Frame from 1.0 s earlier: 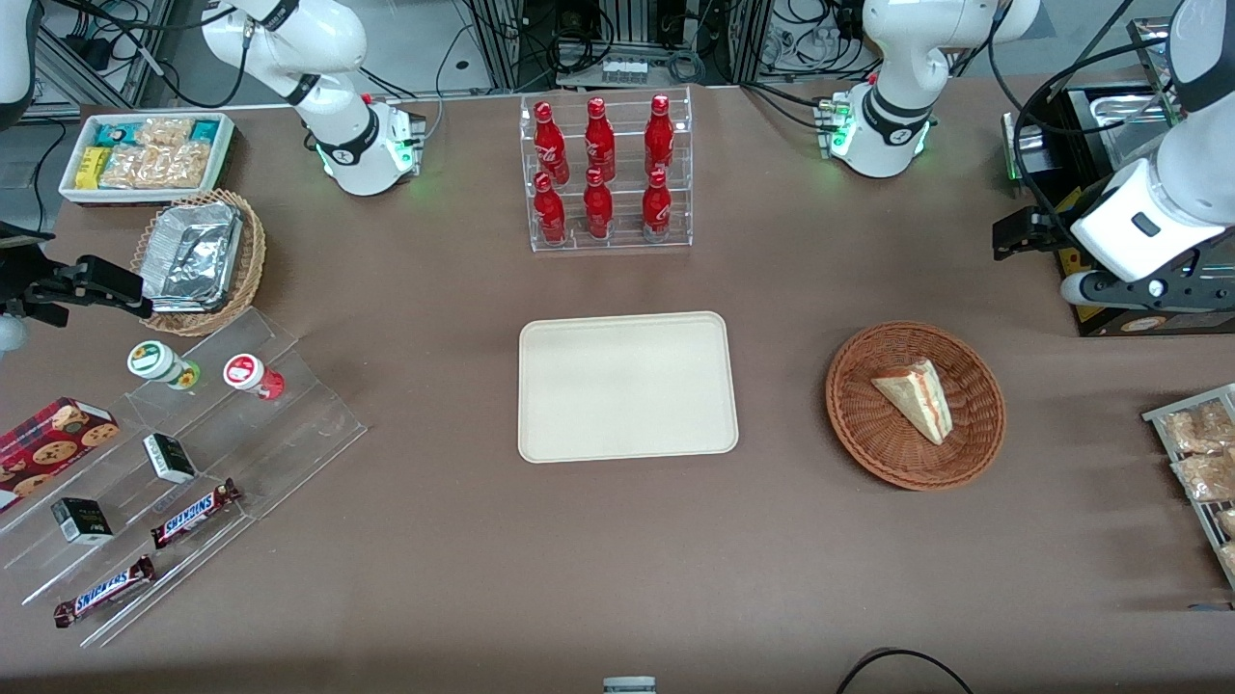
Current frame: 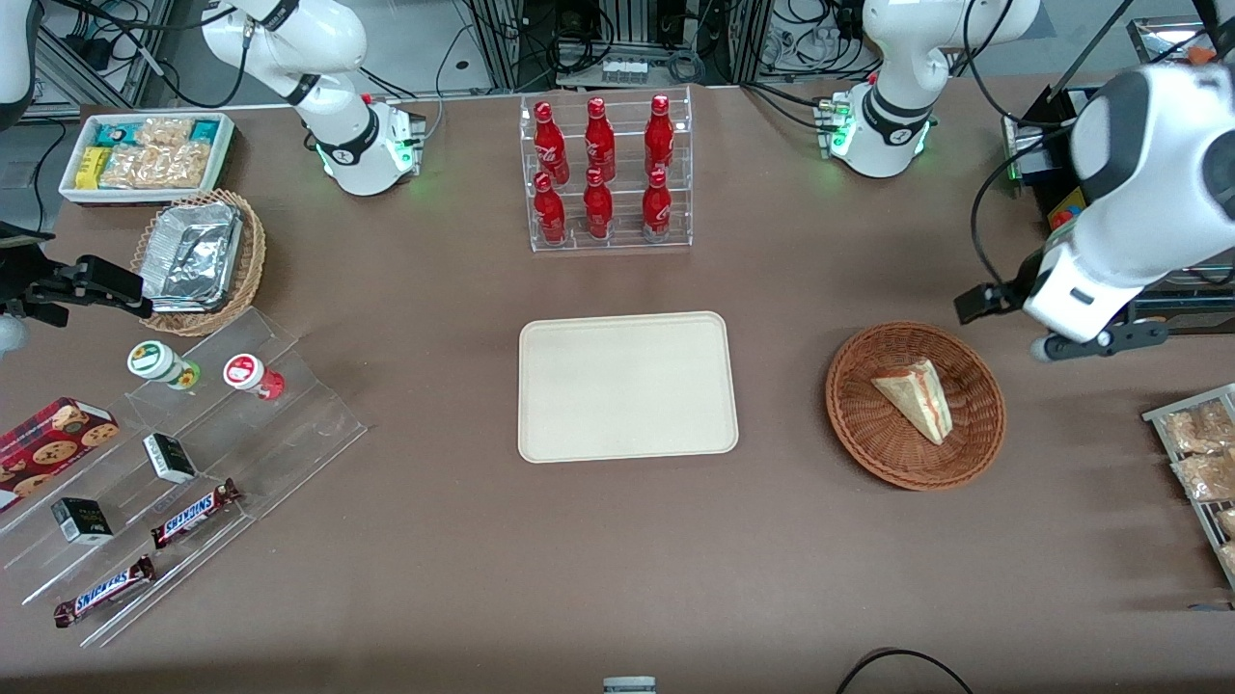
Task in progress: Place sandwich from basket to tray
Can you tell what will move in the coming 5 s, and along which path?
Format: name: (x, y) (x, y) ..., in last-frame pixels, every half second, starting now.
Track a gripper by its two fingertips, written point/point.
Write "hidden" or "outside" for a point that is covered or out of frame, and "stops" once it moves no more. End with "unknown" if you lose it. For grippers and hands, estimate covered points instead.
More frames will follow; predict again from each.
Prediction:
wedge sandwich: (917, 397) (917, 397) (917, 397) (917, 397) (917, 397) (917, 397) (917, 398) (917, 399) (917, 398) (909, 390) (856, 379)
gripper: (963, 319)/(1028, 307) (933, 375)/(982, 346) (919, 403)/(959, 367) (906, 398)/(944, 363) (909, 398)/(945, 363) (910, 401)/(944, 366) (908, 401)/(940, 365) (907, 397)/(932, 369) (913, 386)/(920, 378) (917, 373)/(924, 368) (860, 363)/(869, 360)

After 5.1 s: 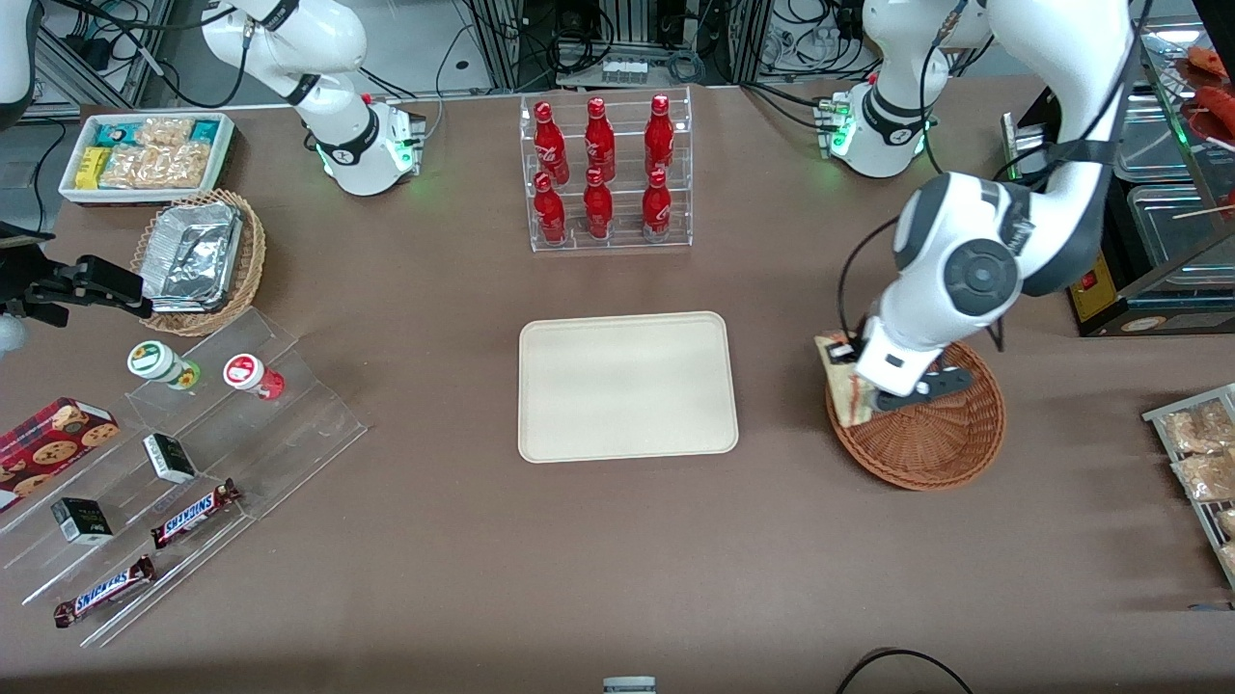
wedge sandwich: (845, 378) (764, 372) (688, 367) (644, 369) (627, 374) stops
gripper: (851, 359)/(859, 356) (767, 341)/(776, 341) (696, 339)/(704, 339) (640, 344)/(648, 343) (625, 354)/(633, 353) (620, 357)/(628, 356) (617, 360)/(631, 358) (599, 363)/(644, 356) (606, 372)/(660, 362) (639, 354)/(699, 351) (759, 368)/(825, 362)

